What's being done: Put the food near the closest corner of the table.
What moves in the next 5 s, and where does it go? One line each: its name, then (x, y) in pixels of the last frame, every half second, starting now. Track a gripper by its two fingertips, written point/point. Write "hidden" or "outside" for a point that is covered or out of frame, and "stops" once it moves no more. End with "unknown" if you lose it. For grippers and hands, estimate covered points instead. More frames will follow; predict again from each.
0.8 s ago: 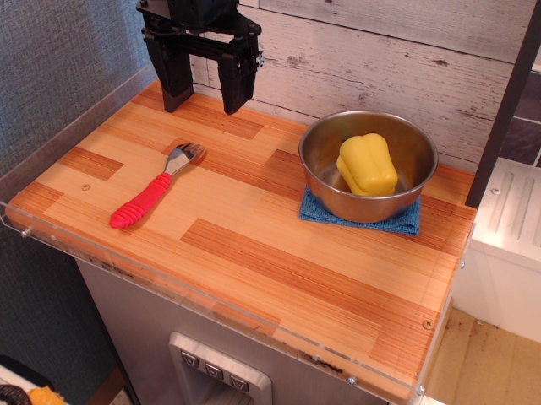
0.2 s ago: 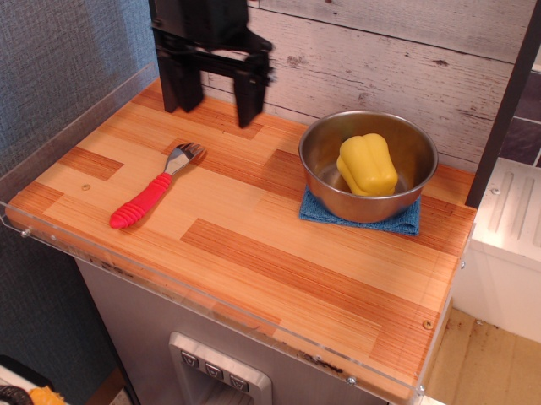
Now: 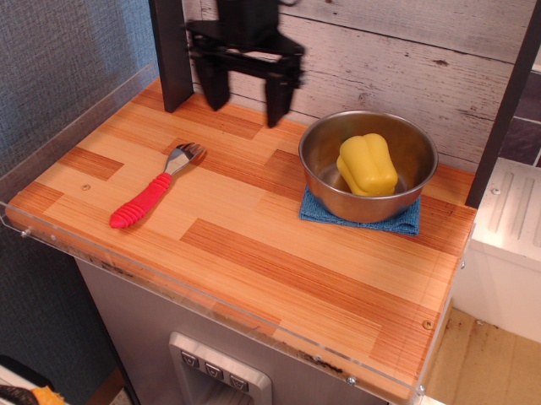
yellow bell pepper: (367, 166) (367, 166) (370, 168) (372, 169) (377, 170) (379, 170) (371, 170) (371, 170) (374, 171) (375, 171) (369, 182)
black robot gripper: (216, 110)/(271, 127) (286, 108)/(345, 125) (311, 130)/(368, 147) (335, 153)/(391, 169) (351, 154)/(393, 166) (364, 149)/(389, 156) (364, 145)/(388, 151) (347, 141)/(399, 155) (346, 150)/(401, 169) (349, 157)/(402, 176) (344, 168)/(396, 189)

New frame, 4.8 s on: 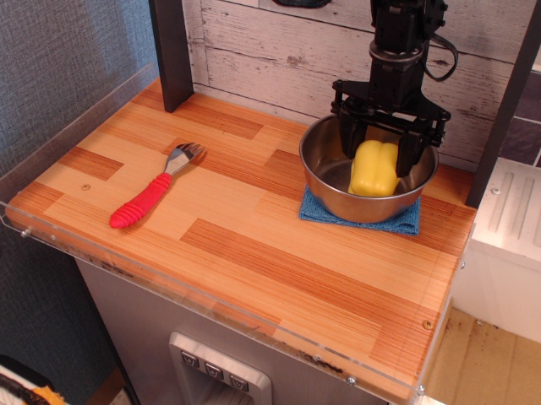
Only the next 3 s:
yellow bell pepper: (375, 170) (359, 200) (343, 229) (330, 258) (339, 271) (352, 269) (355, 272)
black robot gripper: (351, 158)/(402, 177) (333, 183)/(387, 206) (316, 208)/(373, 234) (302, 233)/(362, 262) (307, 243)/(368, 274) (304, 216)/(369, 248) (284, 170)/(352, 198)

